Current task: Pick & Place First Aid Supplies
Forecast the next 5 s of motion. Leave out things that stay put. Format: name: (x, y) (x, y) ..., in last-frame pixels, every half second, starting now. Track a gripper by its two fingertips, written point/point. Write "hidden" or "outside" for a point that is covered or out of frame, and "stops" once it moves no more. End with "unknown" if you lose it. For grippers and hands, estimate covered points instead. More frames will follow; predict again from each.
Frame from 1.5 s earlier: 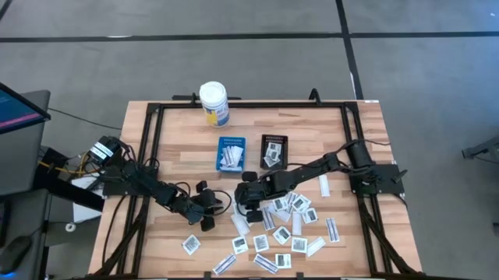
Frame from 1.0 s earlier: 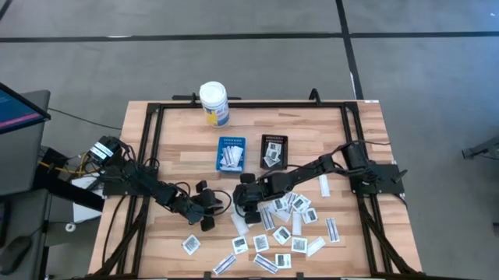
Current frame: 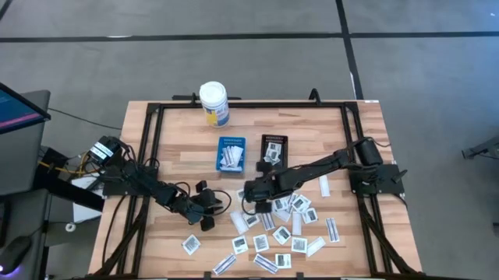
square wipe packet: (242, 195) (242, 195) (242, 195) (242, 195) hidden hidden hidden hidden hidden hidden (278, 154)
robot's right gripper: (254, 185)/(254, 185) (279, 148)/(279, 148) (274, 151)/(275, 149) (261, 171)/(263, 166) (245, 202)/(244, 196) (244, 206)/(242, 197) (246, 196)/(245, 193) (246, 191)/(246, 191) (276, 153)/(276, 152) (273, 160)/(275, 156) (262, 193)/(262, 189)

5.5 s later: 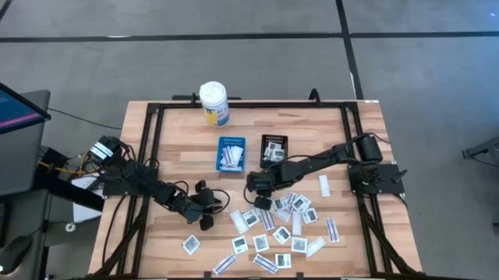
square wipe packet: (191, 244) (191, 244) (191, 244) (191, 244) (191, 244) (191, 244) (191, 244) (192, 246) (194, 249) (197, 253) (204, 247)
robot's left gripper: (221, 203)/(222, 208) (221, 203)/(222, 208) (221, 203)/(222, 208) (221, 204)/(222, 208) (221, 204)/(222, 208) (232, 221)/(232, 225) (211, 241)/(211, 243) (192, 239)/(194, 243) (184, 238)/(186, 242) (193, 243)/(195, 247) (195, 245)/(195, 246)
robot's right gripper: (259, 189)/(260, 185) (258, 187)/(259, 185) (258, 182)/(258, 181) (279, 149)/(279, 148) (276, 155)/(278, 151) (267, 183)/(267, 178) (267, 195)/(267, 190) (265, 198)/(264, 193) stops

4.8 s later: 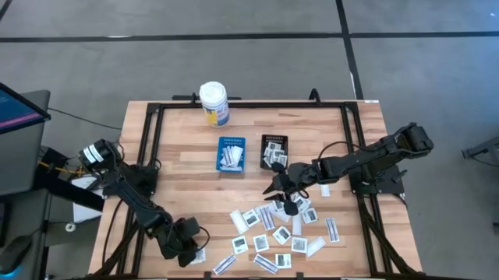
square wipe packet: (198, 255) (212, 235) (224, 214) (232, 195) (233, 195) (234, 195) (236, 193) (245, 184) (250, 179) hidden hidden
robot's left gripper: (195, 244)/(196, 248) (206, 240)/(206, 240) (227, 198)/(227, 198) (230, 189)/(230, 189) stops
robot's right gripper: (264, 201)/(263, 196) (264, 201)/(263, 196) (257, 195)/(256, 189) (242, 206)/(239, 199) (238, 201)/(236, 195) (235, 198)/(234, 194) (235, 196)/(235, 196) (242, 194)/(242, 194) (271, 160)/(271, 160) (274, 154)/(275, 154) (264, 165)/(266, 161)

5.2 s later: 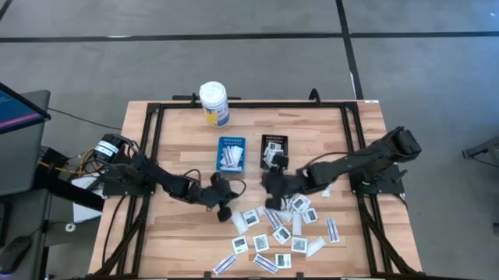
long white bandage packet: (239, 222) (239, 222) (240, 222) (240, 216) (239, 200) (234, 164) (233, 158) stops
robot's left gripper: (238, 196)/(238, 196) (238, 213)/(238, 215) (238, 210)/(238, 217) (237, 212)/(237, 213) (240, 193)/(240, 193) (224, 146)/(226, 149) (225, 150)/(228, 153) (237, 190)/(237, 193) (228, 218)/(228, 221) stops
robot's right gripper: (259, 182)/(261, 177) (267, 186)/(267, 181) (261, 194)/(260, 189) (261, 194)/(260, 189) (261, 194)/(260, 189) (261, 194)/(260, 189) (261, 194)/(260, 189) (262, 198)/(261, 193) (255, 212)/(254, 207) (254, 216)/(251, 208) (254, 214)/(253, 213)

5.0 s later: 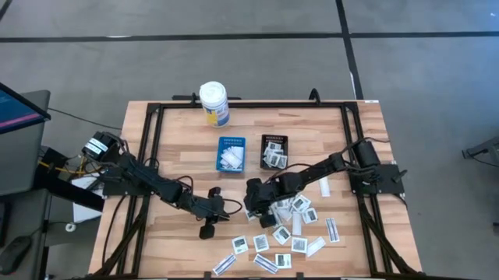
robot's right gripper: (253, 213)/(253, 213) (253, 215)/(253, 215) (255, 209)/(255, 209) (256, 214)/(254, 209) (251, 210)/(249, 205) (250, 208)/(250, 207) (253, 209)/(253, 208) (259, 214)/(258, 208) (258, 213)/(255, 204) (255, 205)/(254, 204) (255, 197)/(255, 197)

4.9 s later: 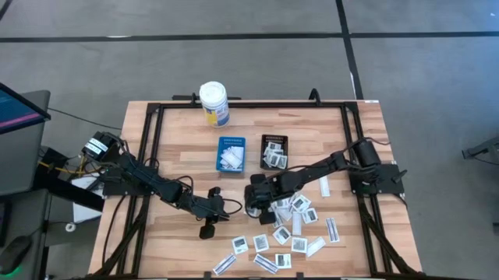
square wipe packet: (253, 209) hidden hidden hidden hidden (269, 161) stops
square wipe packet: (240, 244) (240, 244) (240, 244) (240, 244) (240, 244) (240, 242) (240, 239) hidden (256, 205) stops
robot's left gripper: (229, 218)/(228, 220) (230, 217)/(229, 219) (231, 217)/(230, 219) (230, 219)/(230, 221) (223, 230)/(222, 232) (220, 230)/(219, 232) stops
robot's right gripper: (253, 203)/(253, 203) (276, 157)/(276, 157) (278, 154)/(279, 150) (263, 219)/(261, 215) (251, 249)/(248, 245) (242, 249)/(239, 246) (246, 226)/(244, 223) (255, 209)/(253, 205) (255, 198)/(255, 194) (257, 202)/(257, 198) (256, 197)/(256, 196)

